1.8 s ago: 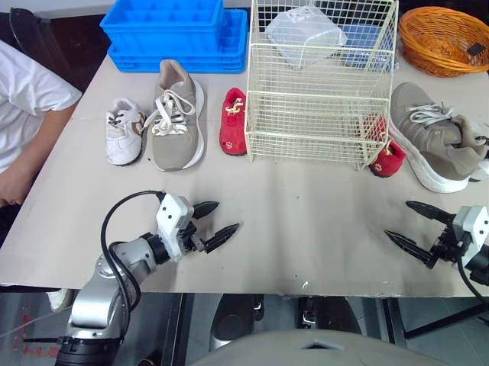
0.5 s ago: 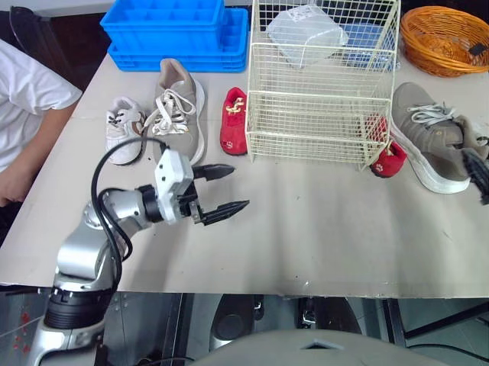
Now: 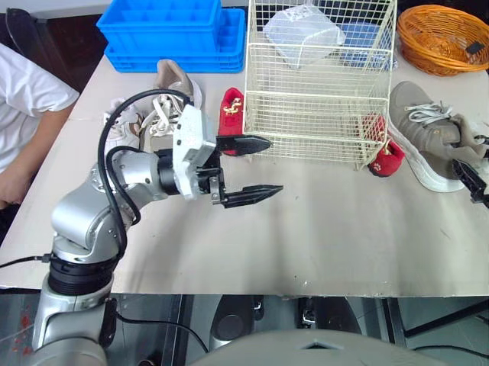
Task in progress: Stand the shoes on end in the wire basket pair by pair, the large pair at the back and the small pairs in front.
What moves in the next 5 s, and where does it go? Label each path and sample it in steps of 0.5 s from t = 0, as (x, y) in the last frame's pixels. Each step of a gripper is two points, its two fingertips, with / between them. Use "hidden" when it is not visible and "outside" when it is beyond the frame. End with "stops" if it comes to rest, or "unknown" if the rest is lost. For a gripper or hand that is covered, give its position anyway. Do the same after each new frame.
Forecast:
large grey sneaker: (436, 137) (434, 136) (462, 75) (378, 78) (289, 158) (270, 193) (277, 172) (294, 136) (312, 100) (321, 84) (334, 38)
left gripper: (271, 144)/(283, 187) (276, 144)/(287, 189) (271, 136)/(282, 181) (239, 94)/(247, 148) (242, 122)/(244, 174) (247, 160)/(245, 195) (249, 150)/(248, 174) (262, 129)/(265, 151) (276, 108)/(282, 128) (280, 89)/(301, 125) (250, 80)/(279, 122)
right gripper: (475, 139)/(453, 160) (474, 140)/(455, 156) outside (409, 91)/(388, 114) (364, 133)/(367, 151) (329, 159)/(348, 173) (333, 137)/(344, 148) (347, 105)/(343, 111) (360, 72)/(341, 73) (366, 49)/(346, 48) outside

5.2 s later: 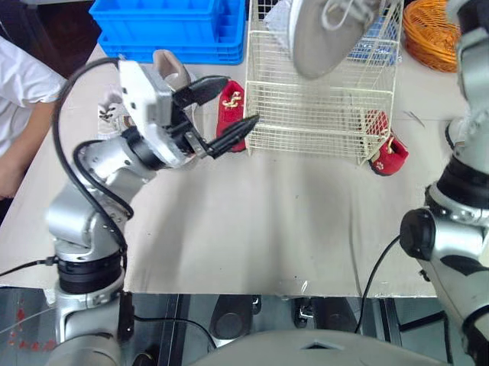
large grey sneaker: (342, 8) (345, 4) (355, 2) (361, 11) (359, 38) (359, 38) (358, 38) (358, 38) (356, 38) stops
large grey sneaker: (172, 110) (168, 110) (166, 111) (166, 111) (173, 108) (173, 108) (173, 108) (172, 108) (170, 108) (166, 109) (161, 108)
left gripper: (230, 79)/(259, 117) (222, 65)/(255, 102) (219, 62)/(254, 98) (218, 61)/(252, 98) (215, 63)/(250, 99) (212, 63)/(247, 100) (168, 65)/(201, 88) (131, 77)/(154, 79) (159, 100)/(166, 96) (162, 109)/(166, 109) (151, 106)/(155, 109)
right gripper: outside outside outside outside (386, 4)/(378, 11) (405, 4)/(393, 8) (416, 35)/(370, 52) (346, 95)/(311, 131) (320, 115)/(289, 154) (318, 113)/(286, 151) (317, 112)/(285, 151)

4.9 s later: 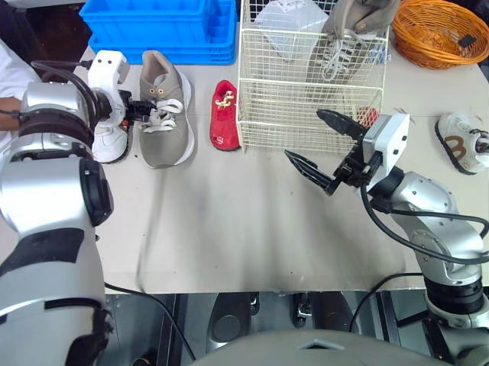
large grey sneaker: (165, 110) (146, 100) (155, 35) hidden hidden (290, 6) (289, 6) (287, 9) (284, 15) (284, 15) (294, 23)
left gripper: (155, 108)/(159, 112) (134, 96)/(138, 97) (135, 22)/(138, 25) outside outside (264, 0)/(271, 0) (262, 0)/(270, 0) (262, 0)/(270, 0) (264, 0)/(271, 0) (261, 0)/(269, 0) (241, 0)/(271, 0)
right gripper: (316, 112)/(284, 150) (318, 113)/(288, 153) (323, 108)/(292, 147) (337, 97)/(303, 133) (377, 28)/(332, 47) (359, 0)/(321, 0) (351, 0)/(321, 0) (344, 0)/(315, 0) (340, 0)/(302, 0) (348, 0)/(317, 0) (351, 0)/(321, 0)

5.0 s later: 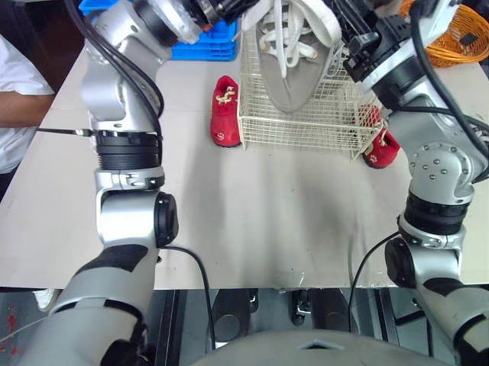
large grey sneaker: (294, 23) (296, 46) (298, 65) (296, 67) (298, 59) (308, 30) (294, 27) (293, 27) (291, 16) (290, 6) (282, 8)
left gripper: (241, 0)/(271, 0) (233, 0)/(267, 0) (241, 0)/(276, 8) (237, 0)/(273, 10) (228, 0)/(260, 15) (202, 0)/(233, 0) (233, 0)/(244, 0) (237, 0)/(246, 0) outside outside outside
right gripper: (351, 0)/(321, 0) (359, 0)/(327, 0) (336, 27)/(309, 40) (329, 69)/(308, 71) (319, 75)/(313, 70) (340, 11)/(327, 13) (335, 8)/(316, 14) (341, 2)/(319, 17) (364, 17)/(331, 36) (387, 33)/(342, 55) (403, 43)/(351, 69)

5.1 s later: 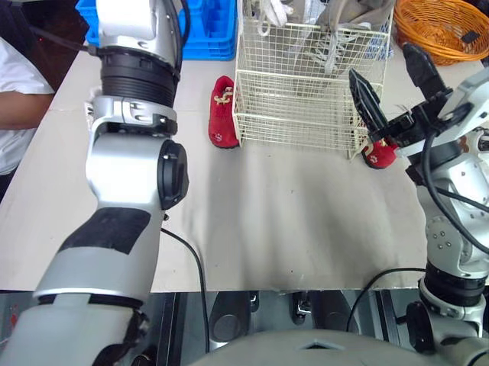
large grey sneaker: (279, 11) (275, 27) (284, 33) (284, 33) (284, 33) (284, 33) (282, 34) (281, 34) (283, 32) stops
left gripper: outside (256, 0)/(264, 0) (261, 0)/(267, 0) (250, 0)/(268, 0) (240, 0)/(269, 0) (229, 0)/(265, 13) (221, 0)/(258, 21) (228, 0)/(264, 10) (251, 0)/(259, 0) (259, 0)/(266, 0) (253, 3)/(267, 14)
right gripper: (404, 43)/(351, 69) (402, 53)/(348, 79) (398, 53)/(345, 79) (396, 51)/(343, 78) (394, 49)/(341, 77) (391, 47)/(338, 75) stops

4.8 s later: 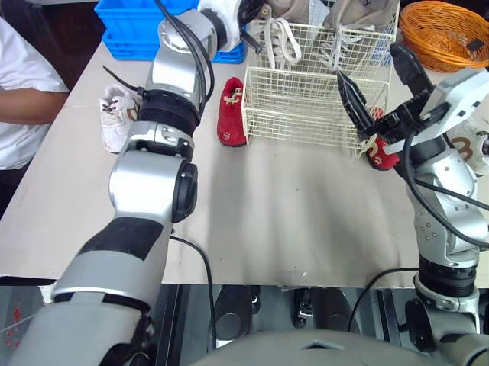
large grey sneaker: (354, 30) (348, 33) (346, 33) (345, 33) (345, 33) (344, 37) (344, 41) (350, 42) stops
large grey sneaker: (287, 30) (281, 33) (277, 33) (274, 34) (274, 34) (272, 38) (270, 42) (275, 42) stops
cream wire basket: (320, 68) (316, 69) (314, 70) (312, 70) (312, 70) (311, 77) (310, 82) (315, 83) stops
left gripper: (261, 0)/(267, 0) (241, 8)/(266, 35) (211, 54)/(233, 86) (181, 94)/(202, 129) (170, 112)/(191, 150) (173, 113)/(193, 151) (176, 110)/(196, 148) (204, 113)/(219, 153) (230, 114)/(242, 157) (249, 113)/(261, 157) (256, 112)/(269, 157)
right gripper: (392, 43)/(338, 71) (390, 44)/(337, 73) (349, 72)/(318, 112) (312, 97)/(300, 138) (298, 118)/(295, 133) (301, 129)/(299, 140) (303, 138)/(303, 147) (371, 108)/(353, 131) (416, 112)/(387, 136) (413, 146)/(390, 157) (399, 148)/(386, 156)

